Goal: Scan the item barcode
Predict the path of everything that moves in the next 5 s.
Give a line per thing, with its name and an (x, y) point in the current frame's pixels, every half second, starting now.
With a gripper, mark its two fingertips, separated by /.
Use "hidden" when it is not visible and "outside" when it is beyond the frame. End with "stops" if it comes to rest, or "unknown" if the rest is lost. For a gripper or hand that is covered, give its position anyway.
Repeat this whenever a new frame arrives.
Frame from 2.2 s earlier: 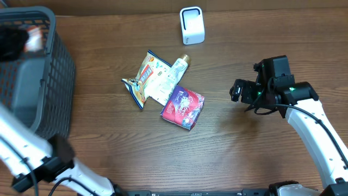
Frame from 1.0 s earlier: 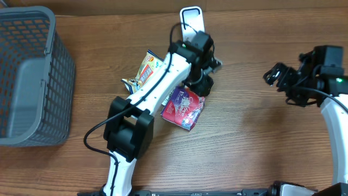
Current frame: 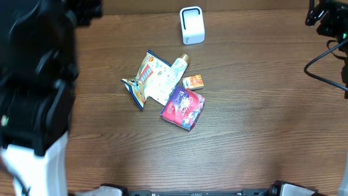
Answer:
pink and purple pack: (183, 107) (183, 107) (183, 107) (183, 107) (183, 107) (183, 107) (183, 109) (182, 111) (183, 114) (184, 117) (185, 121)
robot's left gripper: outside outside/(52, 31) outside/(51, 38) (3, 49)/(58, 39) (6, 49)/(60, 39) (7, 48)/(61, 39) (7, 48)/(61, 39) (7, 48)/(61, 39) (7, 48)/(61, 39) (10, 46)/(64, 39) (10, 46)/(64, 38)
robot's right gripper: outside/(347, 2) (268, 3)/(302, 1) (224, 33)/(248, 38) (186, 43)/(209, 52) (179, 53)/(198, 67) (156, 70)/(179, 79) (162, 76)/(183, 86) (162, 78)/(183, 88) (160, 85)/(178, 91) (161, 91)/(184, 92) (164, 93)/(180, 92)

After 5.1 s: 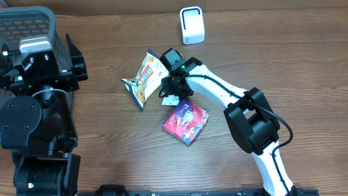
small orange packet: hidden (196, 82) hidden hidden hidden (207, 76) stops
white tube with gold cap: (175, 81) (175, 81) (175, 81) (174, 80) (179, 80) (187, 86) (189, 92) (186, 95) (185, 95) (188, 95) (188, 94)
pink and purple pack: (185, 121) (185, 124) (185, 124) (185, 124) (187, 124) (191, 130) (192, 134) stops
robot's left gripper: (10, 46)/(64, 38) (10, 46)/(64, 38) (10, 46)/(64, 38) (10, 46)/(64, 38) (10, 46)/(64, 39) (11, 46)/(64, 39) (13, 46)/(67, 39) (16, 48)/(69, 42) (20, 51)/(71, 45) stops
robot's right gripper: (165, 95)/(181, 94) (158, 98)/(177, 101) (167, 84)/(182, 92) (169, 96)/(174, 99) (174, 98)/(176, 99) (190, 102)/(190, 102) (189, 108)/(189, 108) (189, 116)/(189, 116) (191, 116)/(191, 116) (196, 120)/(196, 120) (194, 120)/(194, 120)

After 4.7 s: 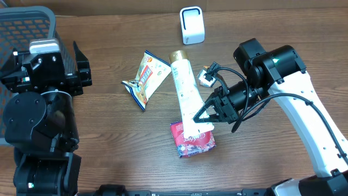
white tube with gold cap: (189, 95) (188, 94) (197, 72) (206, 50) (211, 34) (215, 22) (214, 16) (208, 22) (201, 27) (198, 30) (201, 27)
robot's left gripper: (20, 51)/(72, 46) (20, 51)/(72, 46) (22, 52)/(73, 47) (49, 90)/(91, 92) (56, 112)/(95, 117) stops
robot's right gripper: (196, 120)/(196, 120) (193, 119)/(193, 119) (194, 109)/(194, 109) (204, 70)/(204, 70) (209, 51)/(209, 51) (221, 33)/(221, 33) (224, 21)/(224, 21) (219, 34)/(219, 34) (214, 36)/(214, 36) (216, 38)/(216, 38) (219, 35)/(219, 35)

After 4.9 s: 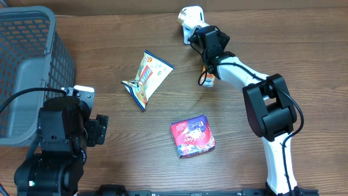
white tube with gold cap: (200, 28) (207, 24) (238, 17) (332, 47) (347, 100) (345, 98) (344, 95) stops
robot's left gripper: (56, 112)/(95, 117) (57, 113)/(95, 118) (57, 113)/(95, 118) (57, 113)/(95, 118) (57, 113)/(95, 118) (57, 113)/(95, 118) (57, 113)/(95, 118) (57, 113)/(95, 118) (84, 102)/(120, 112) (87, 103)/(122, 113) (88, 104)/(122, 114)
robot's right gripper: (219, 36)/(219, 36) (225, 29)/(225, 29) (259, 45)/(259, 45) (336, 75)/(336, 75) outside (341, 89)/outside (326, 55)/outside (233, 54)/(259, 60) (207, 65)/(230, 69) (209, 85)/(229, 76) (205, 83)/(218, 67)

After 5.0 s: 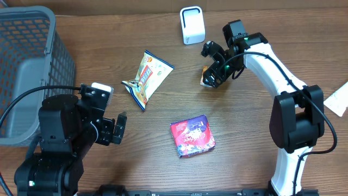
small orange packet: (208, 76) (208, 76) (208, 76) (207, 75) (206, 75) (195, 72) (193, 61) (194, 48) (194, 32) (193, 21) (193, 20)
robot's right gripper: (205, 83)/(218, 67) (208, 85)/(217, 65) (208, 88)/(216, 68) (205, 86)/(212, 70) (204, 83)/(211, 71) (192, 81)/(199, 70) (183, 73)/(183, 66) (195, 58)/(192, 49) (193, 43)/(189, 27) (192, 36)/(188, 21) (192, 35)/(188, 28)

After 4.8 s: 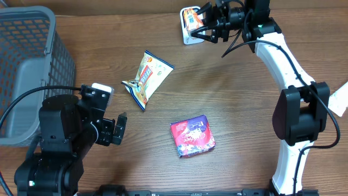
small orange packet: (192, 21) (193, 20) (192, 9) (190, 9) (194, 7) (193, 10) (189, 15) (185, 20) (200, 17) (222, 13) hidden
robot's right gripper: (192, 34)/(188, 22) (188, 25)/(190, 27) outside/(193, 9) (185, 3)/(184, 17) outside/(190, 11) (189, 6)/(185, 21) (187, 7)/(183, 21) (181, 11)/(178, 24) (194, 8)/(192, 17) (247, 32)/(247, 40) (324, 60)/(331, 68)

